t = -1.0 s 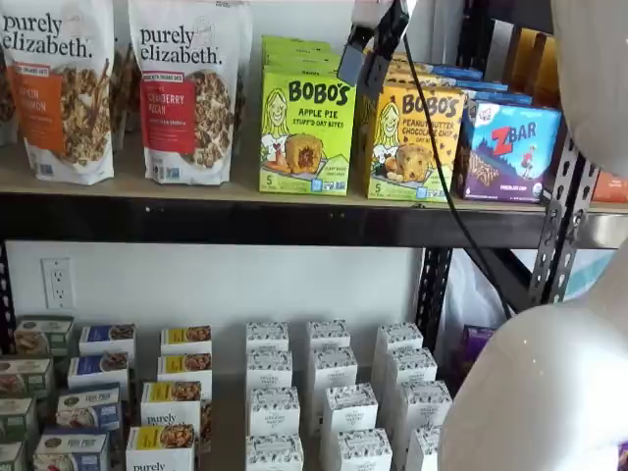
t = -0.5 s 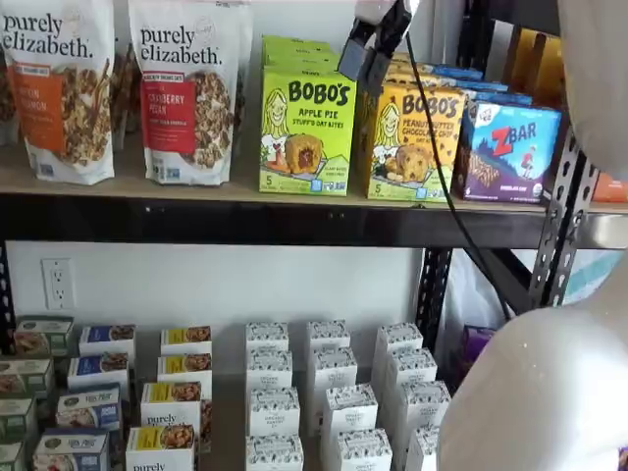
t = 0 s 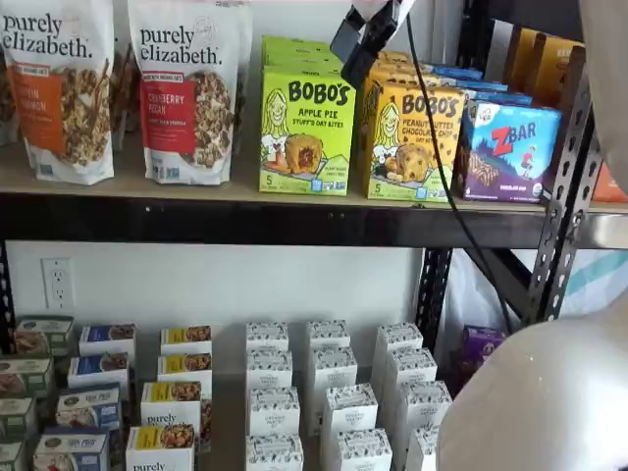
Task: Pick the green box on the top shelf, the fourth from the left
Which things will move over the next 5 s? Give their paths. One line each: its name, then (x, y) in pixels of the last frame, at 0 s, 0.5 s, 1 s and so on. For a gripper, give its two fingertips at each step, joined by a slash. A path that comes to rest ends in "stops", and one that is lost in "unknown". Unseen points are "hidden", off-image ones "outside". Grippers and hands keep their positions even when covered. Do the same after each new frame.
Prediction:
black two-finger gripper: (339, 57)/(350, 83) (333, 48)/(342, 79) (325, 45)/(334, 76) (324, 48)/(332, 78) (325, 54)/(332, 83) (329, 65)/(337, 93) (334, 75)/(341, 105) (336, 81)/(344, 112) (332, 83)/(340, 115) (331, 85)/(336, 117) (331, 85)/(336, 118)

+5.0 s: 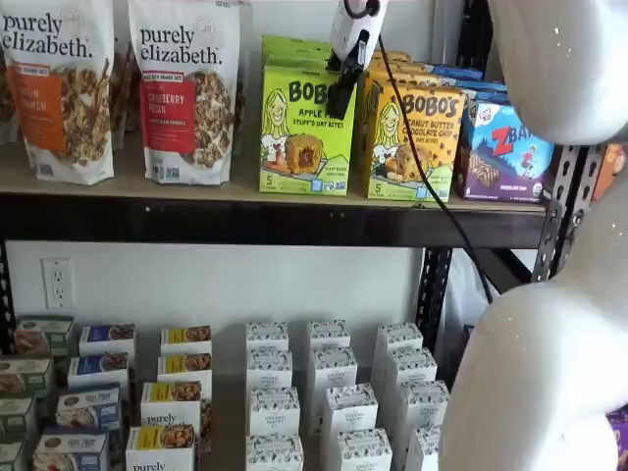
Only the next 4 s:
green Bobo's apple pie box: (307, 132) (307, 132) (307, 131) (307, 129) (310, 128) (315, 128) (322, 126) (331, 123) (343, 120)
black two-finger gripper: (331, 85)/(336, 118) (331, 87)/(336, 118) (333, 90)/(334, 117) (333, 88)/(333, 115) (335, 84)/(335, 111) (338, 79)/(340, 106) (342, 71)/(344, 97) (346, 61)/(349, 87) (356, 55)/(361, 80)

